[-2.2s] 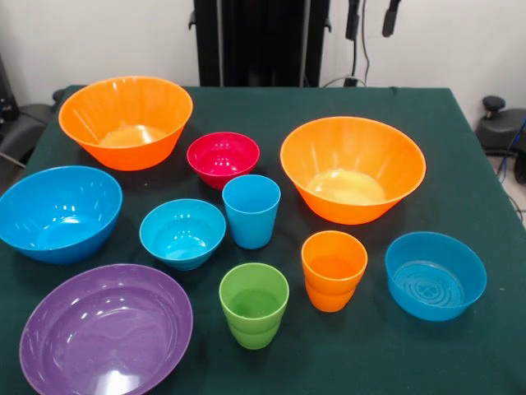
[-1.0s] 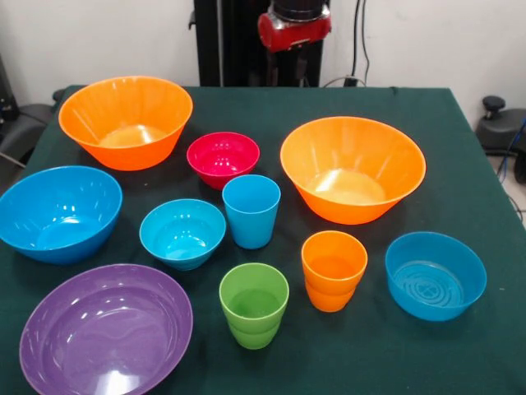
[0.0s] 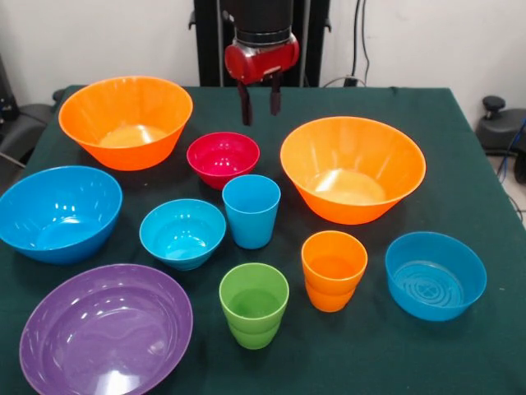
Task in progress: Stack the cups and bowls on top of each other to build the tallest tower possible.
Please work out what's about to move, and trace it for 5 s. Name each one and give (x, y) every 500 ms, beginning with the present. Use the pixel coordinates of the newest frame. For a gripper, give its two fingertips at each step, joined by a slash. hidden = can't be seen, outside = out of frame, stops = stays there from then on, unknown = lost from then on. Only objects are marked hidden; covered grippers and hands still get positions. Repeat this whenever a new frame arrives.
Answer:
robot gripper: (247, 124)/(275, 114) (246, 143)/(272, 132) (224, 155)/(250, 143) (216, 161)/(241, 149) (220, 163)/(245, 150) (220, 161)/(246, 148) (218, 159)/(242, 145) (220, 146)/(246, 132) (216, 139)/(242, 126) (215, 137)/(241, 124) (219, 135)/(244, 123)

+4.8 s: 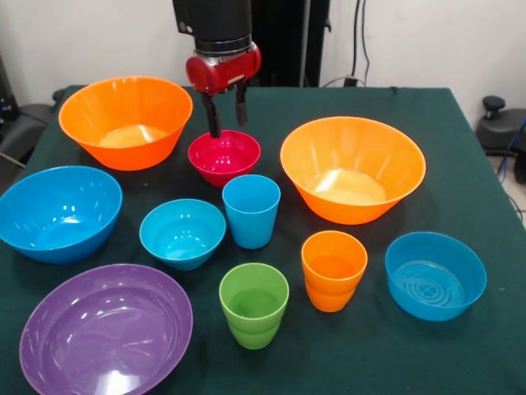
small red bowl: (224, 157) (224, 157) (224, 157) (224, 157) (224, 157) (224, 157) (225, 156) (227, 149) (229, 146) (235, 144) (237, 145)
robot gripper: (216, 137)/(242, 124) (224, 133)/(247, 121) (227, 134)/(247, 121) (234, 136)/(250, 124) (235, 138)/(247, 125) (232, 137)/(242, 125) (231, 134)/(239, 122) (230, 130)/(238, 118) (226, 128)/(233, 116) (215, 131)/(224, 119) (208, 142)/(217, 128)

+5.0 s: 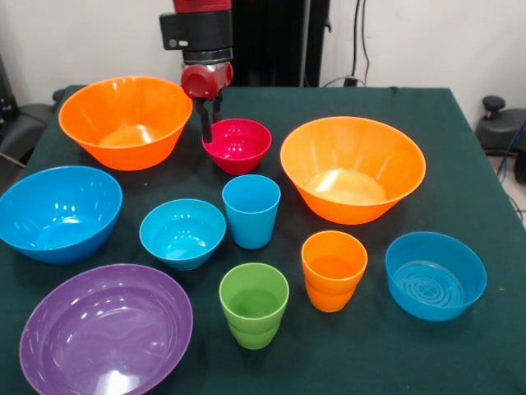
small red bowl: (237, 145) (238, 146) (242, 146) (242, 146) (242, 146) (242, 146) (242, 146) (242, 146) (241, 146) (239, 129) (235, 107)
robot gripper: (208, 142)/(217, 128) (214, 143)/(222, 129) (228, 141)/(235, 126) (237, 138)/(242, 124) (240, 140)/(246, 126) (245, 143)/(249, 129) (241, 146)/(245, 132) (240, 145)/(242, 137) (242, 144)/(243, 139) (246, 126)/(247, 121) (244, 104)/(246, 100)

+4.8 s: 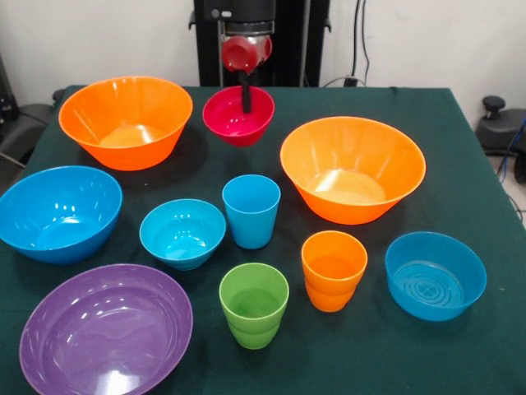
small red bowl: (238, 115) (230, 94) (233, 77) (274, 69) (333, 70) (356, 81) (362, 100) (369, 121) (382, 142) (375, 152) (365, 152)
robot gripper: (247, 112)/(248, 108) (241, 92)/(243, 88) (246, 75)/(249, 72) (285, 67)/(287, 64) (338, 69)/(340, 65) (360, 79)/(362, 75) (368, 98)/(369, 93) (374, 119)/(375, 114) (384, 140)/(385, 136) (381, 150)/(381, 145) (370, 149)/(371, 144)

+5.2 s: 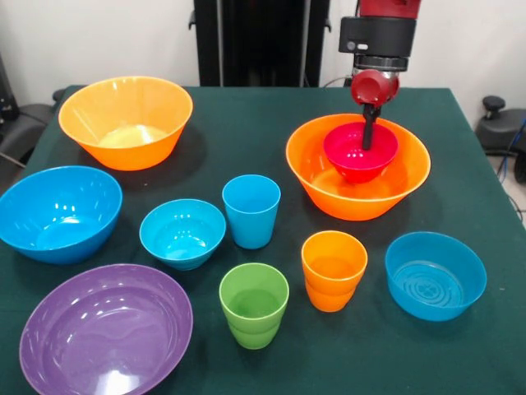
small red bowl: (361, 151) (368, 153) (366, 165) (360, 167) (357, 170) (355, 178) stops
robot gripper: (366, 149)/(367, 144) (372, 151)/(372, 146) (370, 161)/(372, 156) (365, 164)/(367, 159) (362, 165)/(365, 159) (356, 167)/(368, 151) (356, 153)/(374, 142) (351, 118)/(380, 115) (334, 82)/(368, 80) (285, 45)/(324, 41) (213, 45)/(252, 42)

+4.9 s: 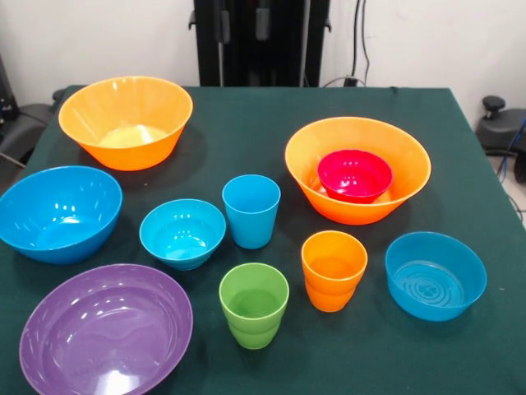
robot gripper: (224, 43)/(262, 39) (170, 53)/(213, 52) (128, 63)/(177, 64) (115, 79)/(163, 79) (111, 88)/(159, 86) (136, 95)/(180, 91) (159, 100)/(199, 94) (170, 107)/(207, 100) (167, 111)/(202, 105) (159, 110)/(194, 105) (151, 107)/(185, 102)

